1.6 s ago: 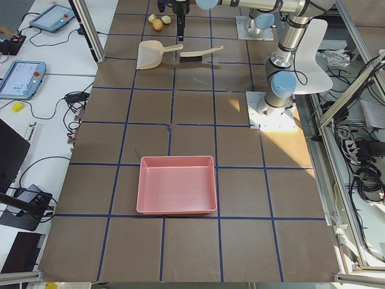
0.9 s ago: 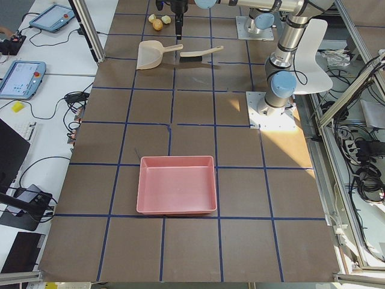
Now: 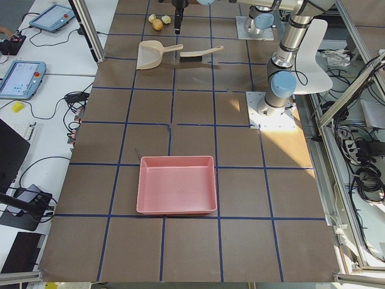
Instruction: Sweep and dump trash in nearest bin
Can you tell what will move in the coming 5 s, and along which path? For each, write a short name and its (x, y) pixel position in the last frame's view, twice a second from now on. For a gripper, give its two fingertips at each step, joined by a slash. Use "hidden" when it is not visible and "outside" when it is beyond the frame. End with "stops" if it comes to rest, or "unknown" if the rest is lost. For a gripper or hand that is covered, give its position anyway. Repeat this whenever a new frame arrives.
beige dustpan: (153, 54) (153, 54) (153, 54) (153, 54) (153, 54) (153, 54) (153, 54) (152, 53) (148, 46) (144, 38) hidden
robot's left gripper: (178, 34)/(180, 22) (178, 33)/(180, 21) (178, 33)/(181, 21) (179, 34)/(181, 22) (179, 34)/(181, 22) (178, 34)/(181, 22) (178, 34)/(181, 22) (178, 34)/(181, 22) (178, 34)/(180, 22) (180, 34)/(182, 22) (199, 35)/(200, 25)
robot's right gripper: outside (173, 22)/(175, 13) (176, 40)/(178, 32) (181, 50)/(182, 41) (180, 53)/(180, 44) (177, 53)/(177, 44) (176, 53)/(176, 45) (176, 52)/(176, 48) (173, 48)/(173, 45) (165, 23)/(165, 20) outside

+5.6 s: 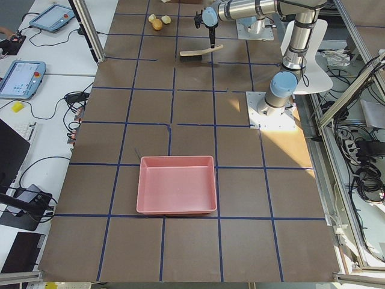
beige dustpan: hidden hidden hidden hidden (176, 7) (173, 10) (171, 11) (169, 13) stops
beige hand brush with black bristles: (197, 54) (197, 54) (193, 48) (189, 41) (180, 34) (162, 25) (161, 25) (159, 25) (160, 23) (162, 17) (164, 11)
orange-brown potato-like lump: (158, 25) (158, 25) (158, 25) (158, 25) (158, 25) hidden hidden (159, 22) (160, 19) (163, 14) (166, 8)
robot's left gripper: (213, 48)/(213, 40) (214, 54)/(214, 46) (214, 51)/(214, 49) (212, 48)/(212, 46) (197, 36)/(197, 34) (175, 28)/(176, 27) (167, 30)/(168, 29) (167, 34)/(168, 33) (177, 28)/(178, 27) (191, 19)/(193, 19) (188, 15)/(189, 14)

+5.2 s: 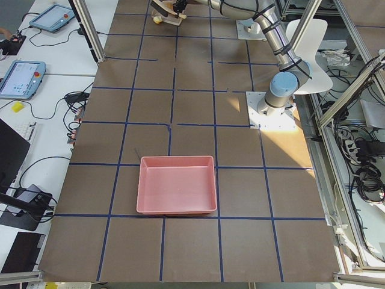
beige dustpan: (167, 13) (166, 13) (166, 13) (166, 12) (166, 10) (165, 5) (165, 1) hidden hidden hidden hidden
beige hand brush with black bristles: (165, 9) (165, 14) (164, 18) (167, 19) (173, 15) (171, 22) (177, 34) (195, 50) (194, 53) stops
pale yellow scrap: (158, 19) hidden hidden hidden hidden hidden (167, 1) hidden hidden hidden hidden
robot's left gripper: (177, 18)/(179, 17) (162, 29)/(164, 29) (167, 32)/(169, 32) (177, 27)/(179, 27) (183, 20)/(185, 20) (178, 22)/(180, 22) (193, 41)/(194, 39) (211, 53)/(212, 52) (212, 54)/(212, 52) (210, 56)/(211, 55) (211, 59)/(211, 57)

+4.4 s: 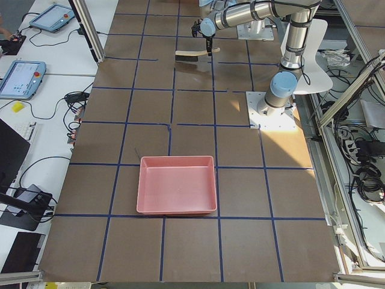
robot's left gripper: (210, 56)/(211, 54) (211, 59)/(211, 57) (211, 57)/(211, 55) (211, 58)/(211, 55) (211, 61)/(211, 55) (209, 59)/(209, 51) (194, 49)/(196, 39) (180, 40)/(185, 29) (177, 34)/(182, 22) (177, 34)/(181, 22) (177, 37)/(181, 25)

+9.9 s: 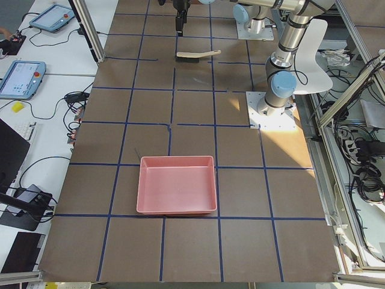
beige dustpan: hidden hidden hidden (145, 19) (142, 41) (143, 52) (143, 54) (143, 56) stops
robot's right gripper: outside outside outside (170, 14)/(169, 11) (167, 41)/(167, 38) (169, 49)/(169, 47) (168, 52)/(168, 49) (166, 51)/(166, 47) (162, 45)/(162, 37) (163, 7)/outside outside

